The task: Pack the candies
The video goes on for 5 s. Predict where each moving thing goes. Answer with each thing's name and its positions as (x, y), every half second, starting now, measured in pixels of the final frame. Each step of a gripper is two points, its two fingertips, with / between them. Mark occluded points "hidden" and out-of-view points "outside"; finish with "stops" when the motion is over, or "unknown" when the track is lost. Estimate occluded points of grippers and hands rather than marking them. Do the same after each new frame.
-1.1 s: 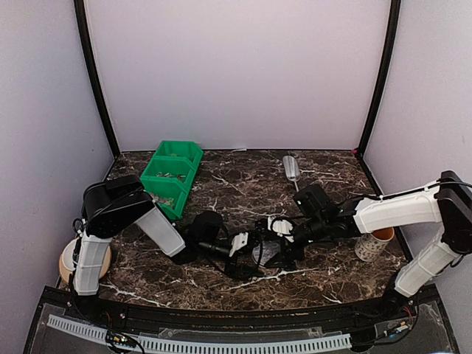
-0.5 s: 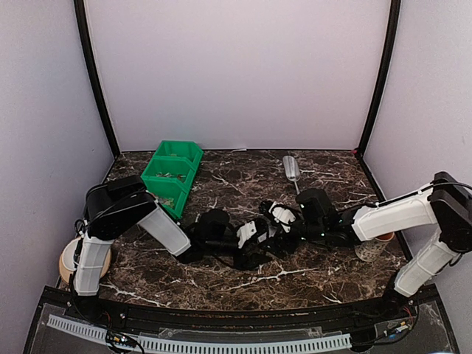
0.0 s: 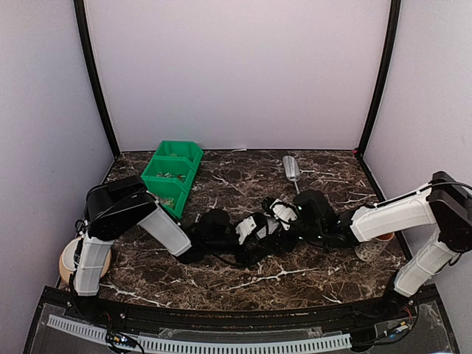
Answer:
clear candy jar with silver lid: (267, 235) (268, 245) (268, 253) (268, 257) (268, 257) (269, 257) (269, 252) (270, 243) (287, 227) (311, 206) (321, 200)
robot's left gripper: (258, 234)/(267, 253) (259, 239)/(263, 260) (263, 253)/(260, 274) (263, 255)/(259, 276) (264, 254)/(260, 276) (264, 253)/(261, 275) (263, 249)/(263, 271) (261, 241)/(266, 265) (253, 236)/(262, 259) (229, 230)/(245, 251) (210, 201)/(233, 221)
robot's right gripper: (259, 242)/(277, 222) (272, 249)/(281, 221) (271, 263)/(272, 234) (270, 266)/(268, 237) (270, 266)/(269, 241) (270, 265)/(270, 241) (268, 260)/(273, 236) (266, 251)/(276, 229) (273, 230)/(290, 212) (296, 202)/(318, 192) (308, 191)/(329, 185)

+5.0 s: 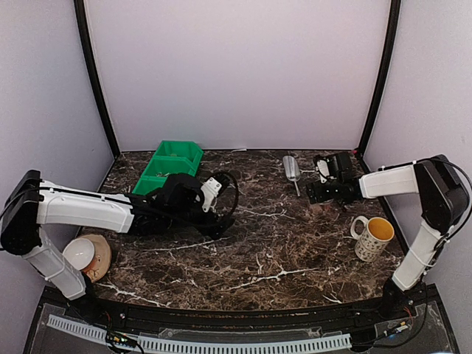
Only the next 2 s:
robot's left gripper: (210, 201)/(233, 221) (168, 181)/(198, 190) (132, 185)/(164, 190) (103, 190)/(133, 190) (102, 201)/(130, 201)
robot's right gripper: (308, 191)/(329, 185) (316, 164)/(342, 159) (340, 174)/(367, 174) (365, 179)/(393, 182) (371, 180)/(401, 183)

